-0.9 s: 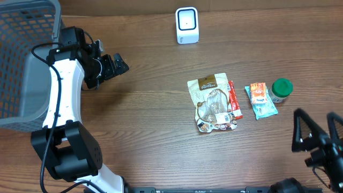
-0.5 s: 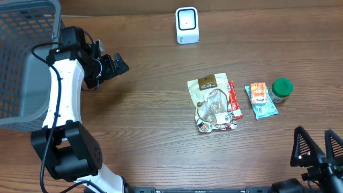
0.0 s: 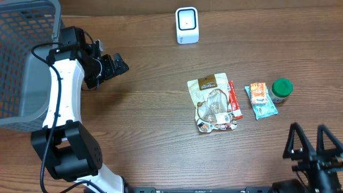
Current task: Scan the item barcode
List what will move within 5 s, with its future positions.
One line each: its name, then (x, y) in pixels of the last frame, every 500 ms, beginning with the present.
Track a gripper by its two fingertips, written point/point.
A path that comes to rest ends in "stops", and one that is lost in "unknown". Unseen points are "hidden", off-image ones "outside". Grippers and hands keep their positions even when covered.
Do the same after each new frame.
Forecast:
robot's left gripper: (106, 79)/(127, 68) (106, 79)/(127, 68) (106, 79)/(127, 68) (106, 79)/(127, 68) (106, 79)/(127, 68) (106, 79)/(127, 68) (105, 79)/(127, 68) (77, 68)/(108, 61) (73, 88)/(109, 84) (93, 125)/(124, 122) (72, 116)/(114, 120)
robot's right gripper: (297, 120)/(322, 123) (293, 109)/(327, 100) (268, 106)/(298, 99) (252, 112)/(281, 106) (249, 114)/(278, 106) stops

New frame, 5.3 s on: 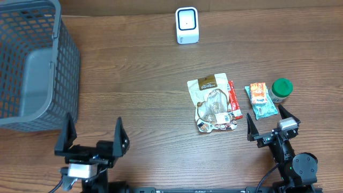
robot's left gripper: (74, 111)/(116, 115) (91, 105)/(124, 106) (103, 111)/(130, 109) (104, 114)/(131, 112) stops

